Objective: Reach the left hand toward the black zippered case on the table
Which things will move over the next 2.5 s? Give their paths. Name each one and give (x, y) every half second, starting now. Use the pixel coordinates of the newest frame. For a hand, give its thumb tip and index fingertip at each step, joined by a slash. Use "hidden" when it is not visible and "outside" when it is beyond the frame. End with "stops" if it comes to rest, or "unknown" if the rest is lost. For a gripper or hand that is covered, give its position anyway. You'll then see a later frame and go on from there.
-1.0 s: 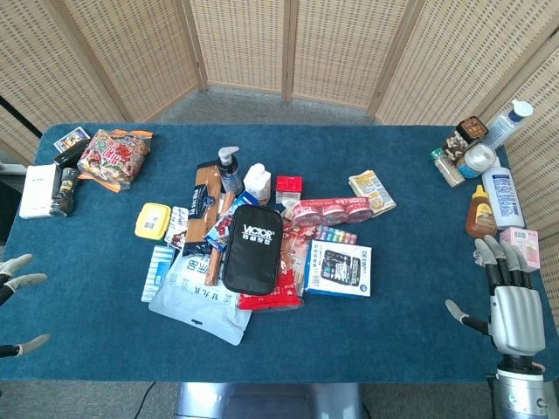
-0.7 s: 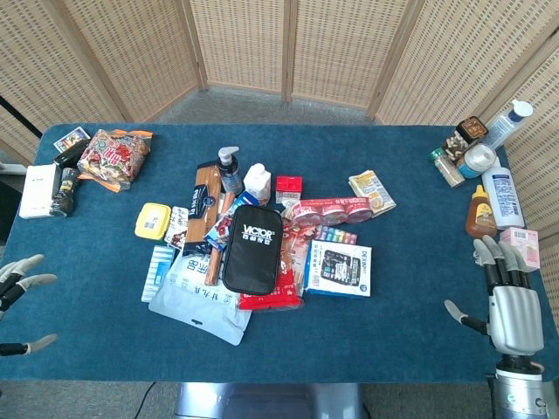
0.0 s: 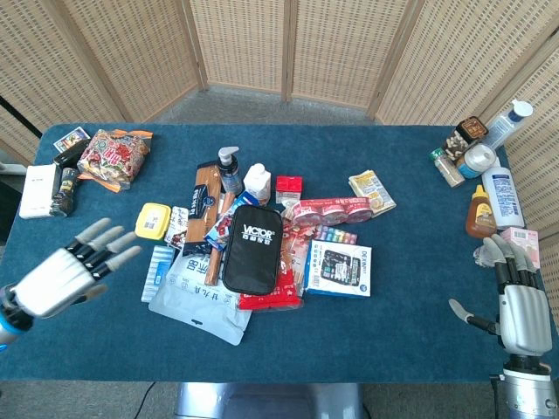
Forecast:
black zippered case: (253, 250) (253, 250) (253, 250) (255, 250) (260, 253) (264, 256)
left robot hand: (107, 287)/(141, 249) (183, 278)/(222, 255) (218, 278)/(258, 254) (238, 283)/(277, 265) (246, 286)/(268, 278) (247, 288)/(266, 284)
right robot hand: (451, 300)/(485, 238) (452, 300)/(489, 238) (462, 298)/(505, 237) (472, 298)/(519, 236) stops

